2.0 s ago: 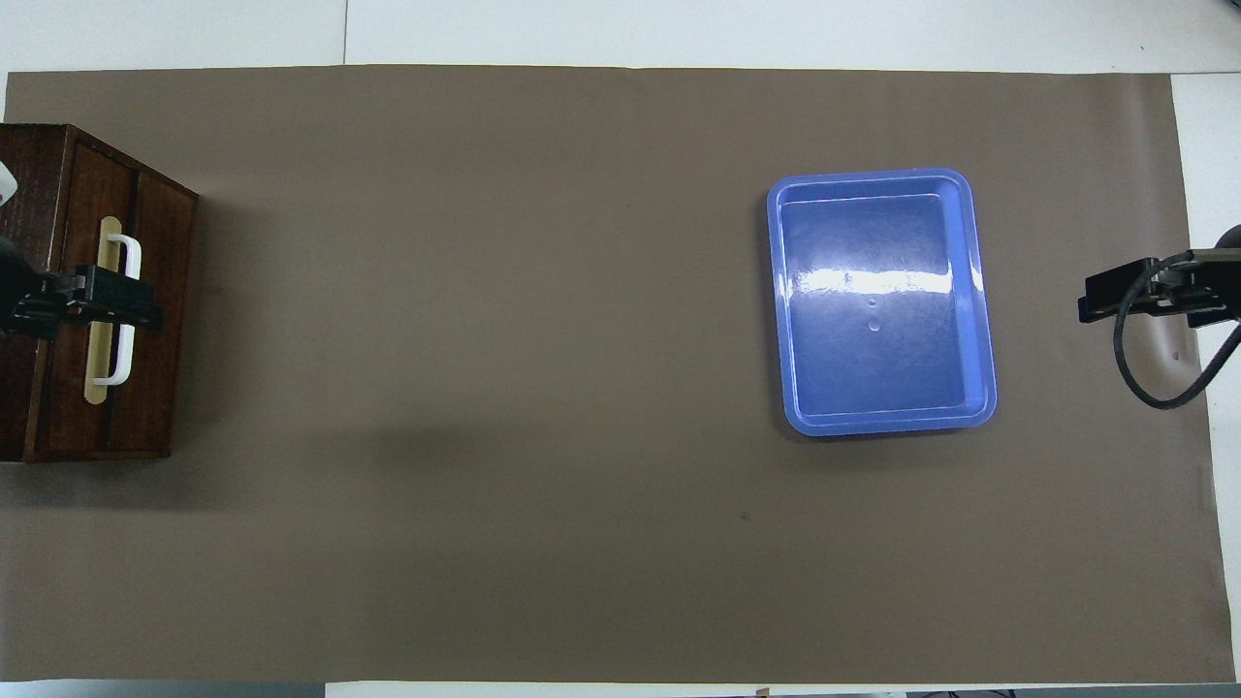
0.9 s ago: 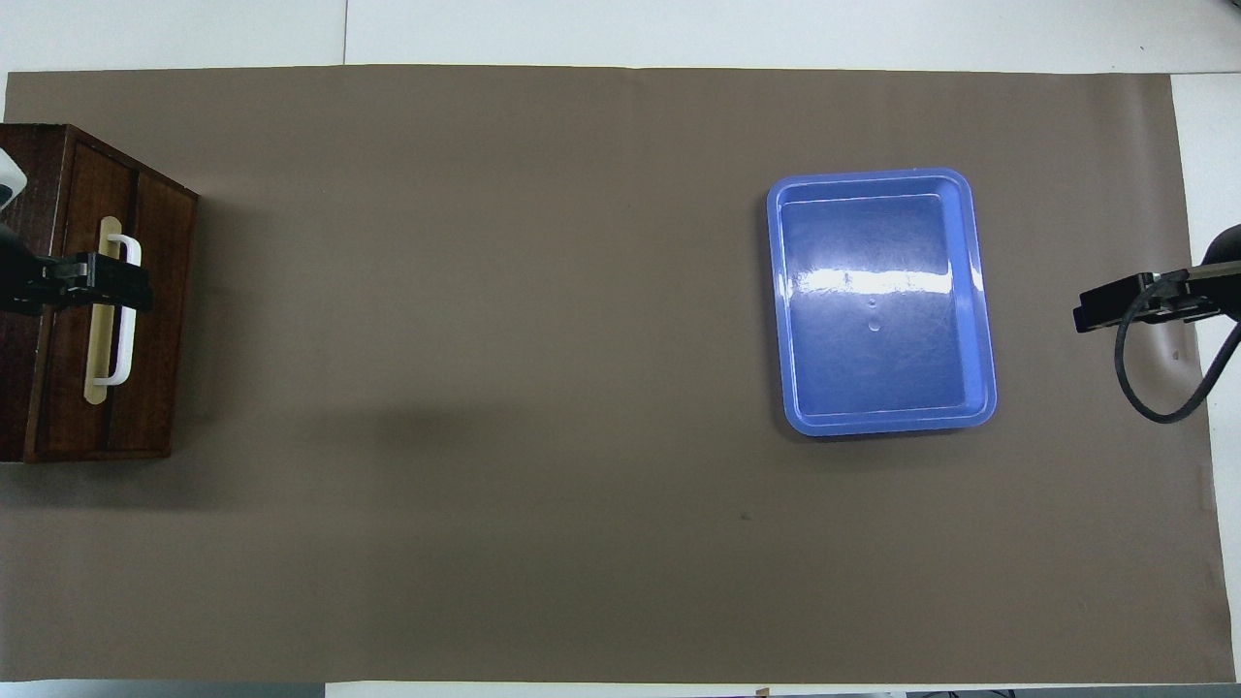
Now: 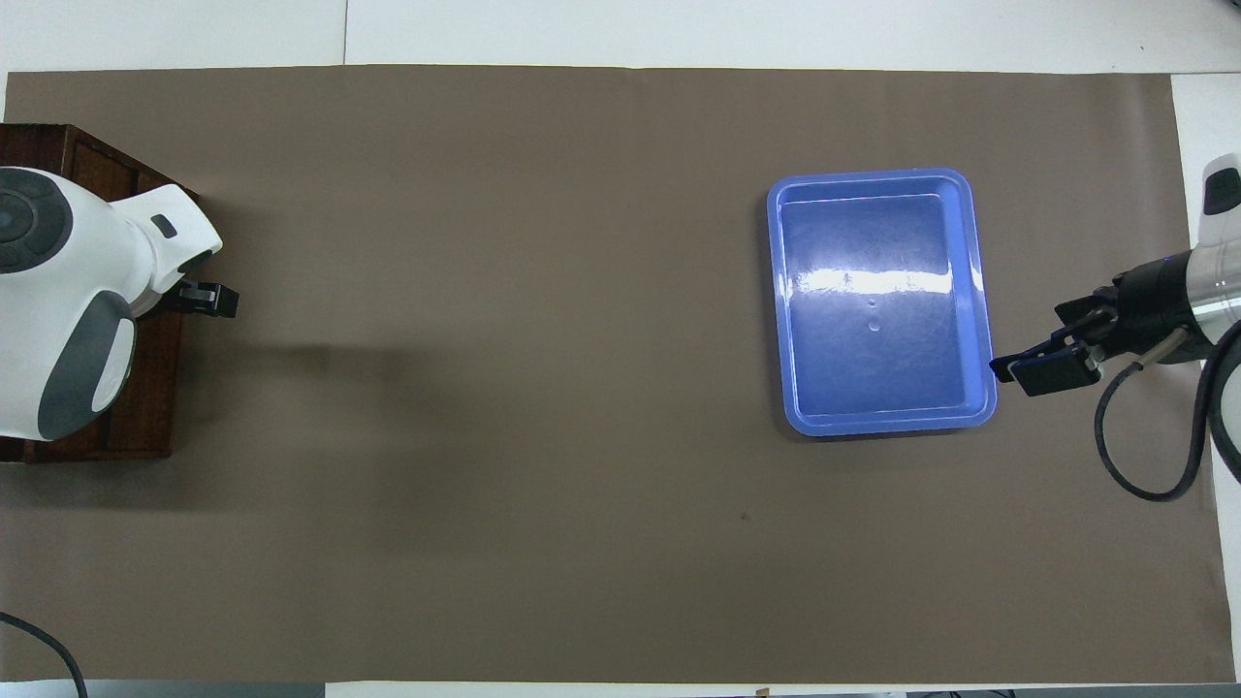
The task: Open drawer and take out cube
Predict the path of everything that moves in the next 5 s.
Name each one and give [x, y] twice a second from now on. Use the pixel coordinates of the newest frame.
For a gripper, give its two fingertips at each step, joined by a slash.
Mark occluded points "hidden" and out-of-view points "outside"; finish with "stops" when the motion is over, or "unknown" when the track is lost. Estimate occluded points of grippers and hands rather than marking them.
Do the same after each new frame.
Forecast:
wooden drawer with white handle: [31, 302] [31, 302] [41, 302] [107, 301] [147, 301] stops
robot's left gripper: [212, 306]/[122, 293] [208, 299]/[120, 284] [218, 291]/[132, 280] [315, 279]/[234, 276] [353, 276]/[274, 278] [312, 231]/[225, 248] [136, 210]/[76, 276] [135, 243]/[107, 320] [138, 273]/[122, 352] [148, 285]/[140, 342] [134, 276]/[127, 324]
robot's right gripper: [1062, 316]/[1000, 366] [943, 320]/[921, 397] [783, 342]/[779, 425] [641, 364]/[639, 449] [559, 398]/[566, 478] [549, 379]/[555, 457] [526, 360]/[534, 440] [491, 359]/[498, 442] [471, 362]/[479, 444] [473, 352]/[479, 432] [475, 351]/[481, 431]

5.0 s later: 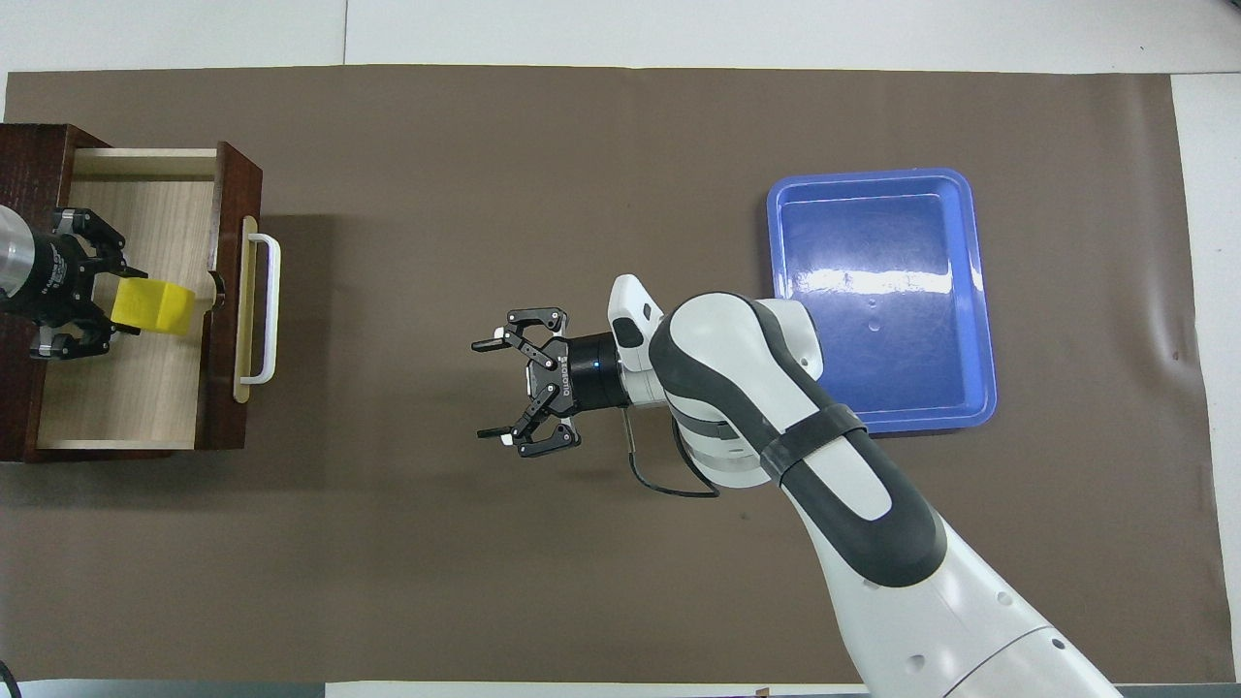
yellow cube: [151, 304] [178, 276] [344, 305] [388, 344] [397, 357] [397, 357] [397, 356] [397, 355] [396, 352] [389, 347] [390, 338]
robot's left gripper: [138, 280]/[131, 327] [154, 245]/[154, 299] [317, 282]/[328, 330] [364, 322]/[373, 369] [372, 335]/[382, 383] [373, 335]/[383, 382] [373, 335]/[383, 382] [373, 335]/[383, 382] [370, 329]/[382, 384] [345, 302]/[362, 385] [255, 268]/[263, 351]
robot's right gripper: [475, 351]/[481, 431] [470, 344]/[477, 425] [455, 336]/[464, 417] [445, 323]/[454, 400] [406, 322]/[416, 402] [398, 323]/[409, 403] [391, 335]/[397, 387] [391, 337]/[396, 384] [389, 334]/[395, 381] [386, 329]/[391, 377] [385, 318]/[390, 366]

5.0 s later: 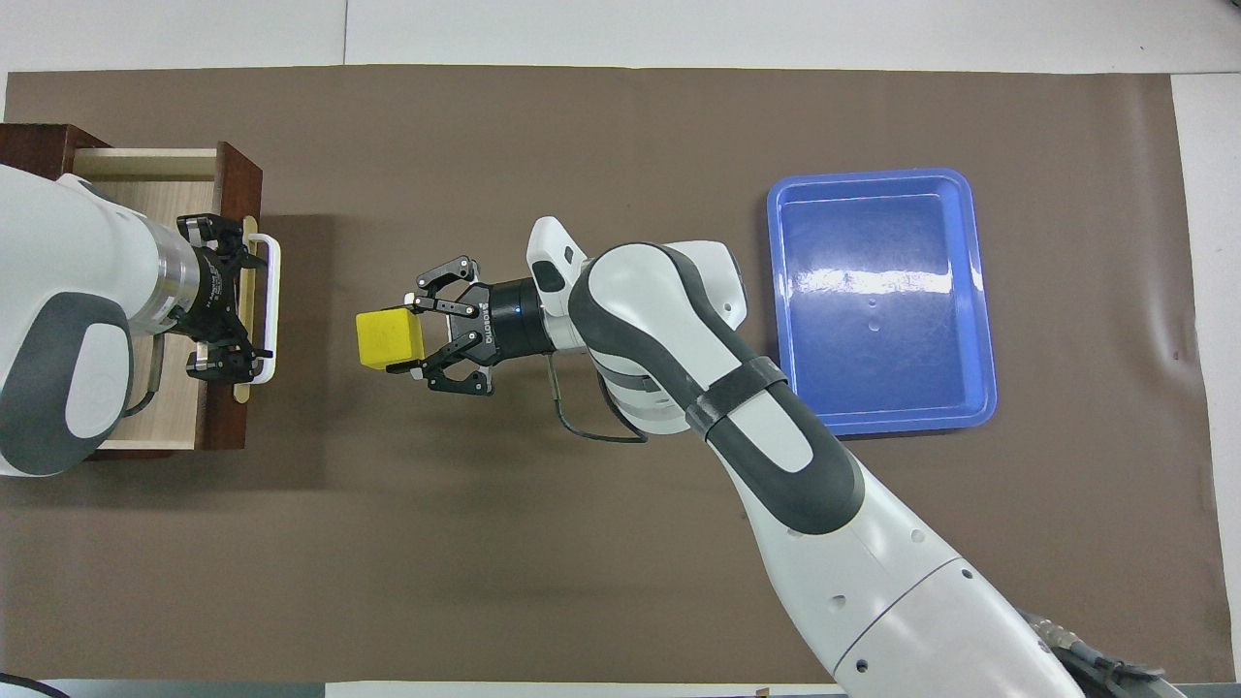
wooden drawer with white handle: [147, 301] [140, 304] [80, 303] [41, 302] [31, 302] stops
yellow cube: [390, 337] [504, 257] [694, 209] [821, 205] [852, 235] [836, 244] stops
robot's left gripper: [256, 267]/[263, 350] [250, 253]/[246, 330] [181, 239]/[181, 317] [96, 253]/[95, 332] [92, 239]/[75, 321] [168, 271]/[95, 336] [170, 326]/[72, 358] [181, 335]/[83, 358] [179, 336]/[80, 358] [165, 333]/[64, 348] [164, 328]/[63, 341]
robot's right gripper: [386, 317]/[391, 365] [497, 238]/[500, 285] [689, 191]/[692, 233] [833, 176]/[832, 215] [843, 221]/[844, 259] [827, 228]/[829, 266] [825, 213]/[826, 271] [838, 184]/[837, 253] [874, 160]/[866, 231] [964, 152]/[928, 226] [1139, 251]/[1061, 312]

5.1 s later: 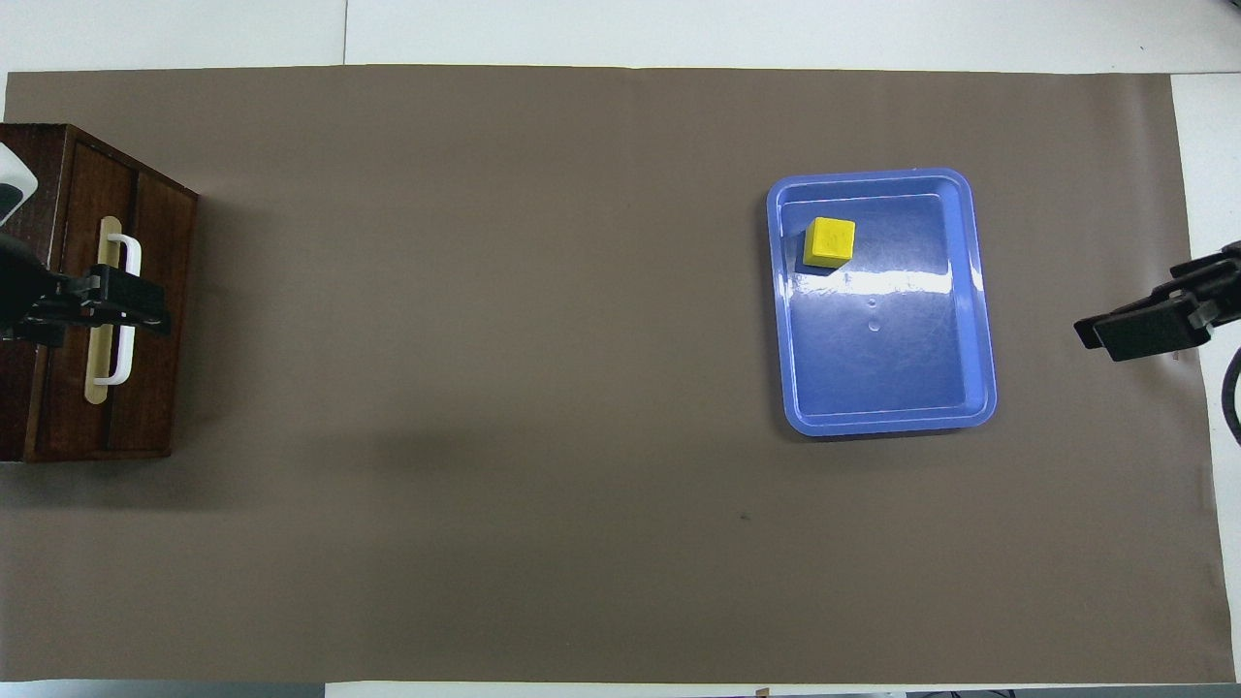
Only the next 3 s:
robot's right gripper: [1182, 281]/[1090, 332] outside/[1118, 366] outside/[1122, 345] [1205, 341]/[1093, 340] [1176, 339]/[1068, 334] [1164, 335]/[1058, 330] [1177, 341]/[1070, 334]

